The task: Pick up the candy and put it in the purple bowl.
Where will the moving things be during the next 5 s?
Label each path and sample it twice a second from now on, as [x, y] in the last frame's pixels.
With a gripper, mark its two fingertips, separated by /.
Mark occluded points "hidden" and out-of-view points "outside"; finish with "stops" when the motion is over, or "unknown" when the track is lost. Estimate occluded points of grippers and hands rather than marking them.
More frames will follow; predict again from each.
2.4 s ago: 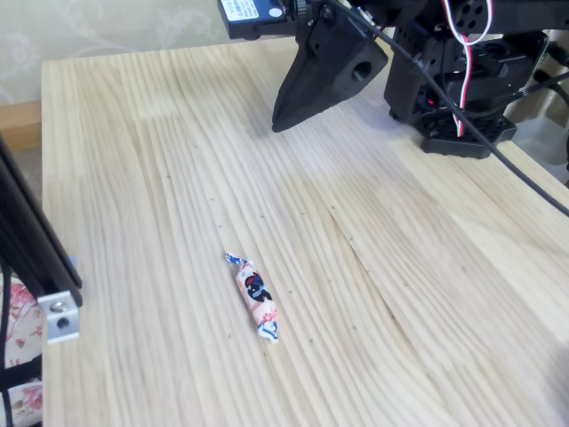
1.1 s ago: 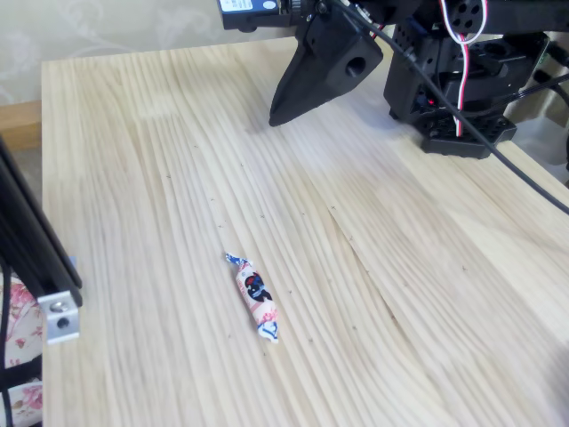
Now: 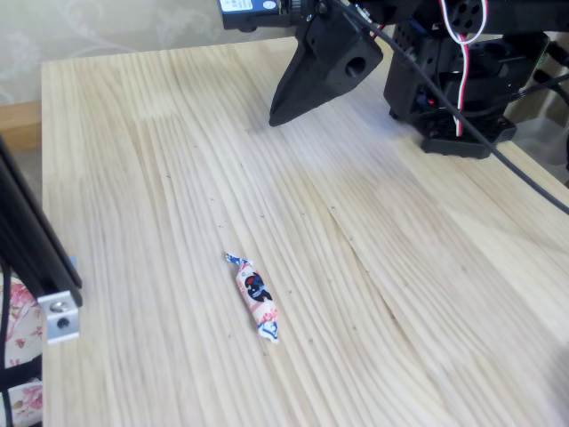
black robot gripper: [272, 119]/[272, 125] [272, 119]/[272, 124] [271, 118]/[271, 124] [272, 119]/[272, 124] [274, 120]/[274, 126] [261, 123]/[262, 129] [225, 129]/[227, 137] [207, 147]/[210, 155] [261, 209]/[266, 216] [270, 258]/[277, 264] [242, 267]/[271, 271]

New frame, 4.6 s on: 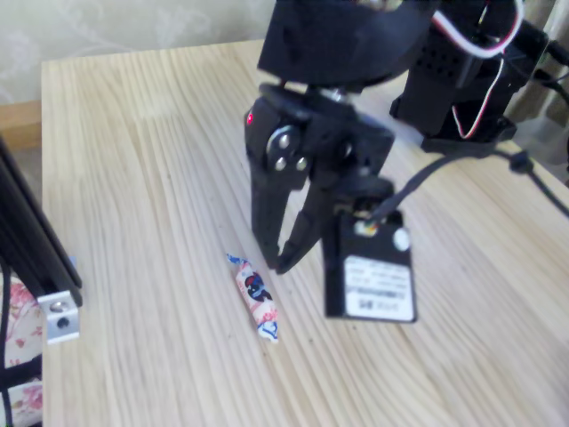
wrapped candy: [255, 295] [255, 295] [255, 295] [255, 295] [255, 295] [253, 298] [252, 302] [284, 264] [316, 226] hidden hidden
black robot gripper: [272, 268]/[279, 273] [235, 267]/[268, 271] [217, 272]/[267, 274] [212, 280]/[271, 280] [208, 288]/[276, 287] [222, 294]/[270, 293] [236, 299]/[264, 298] [272, 262]/[297, 263] [307, 226]/[329, 229] outside outside

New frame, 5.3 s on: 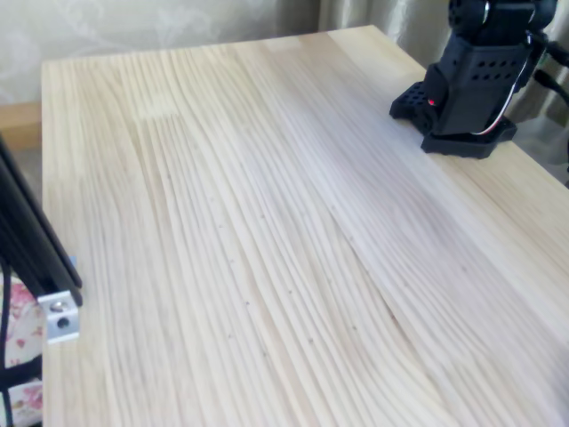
black robot gripper: outside outside outside outside outside outside [374, 224]/[381, 233] [335, 184]/[340, 192] [296, 144]/[299, 151] [275, 121]/[276, 127] [280, 122]/[280, 128]

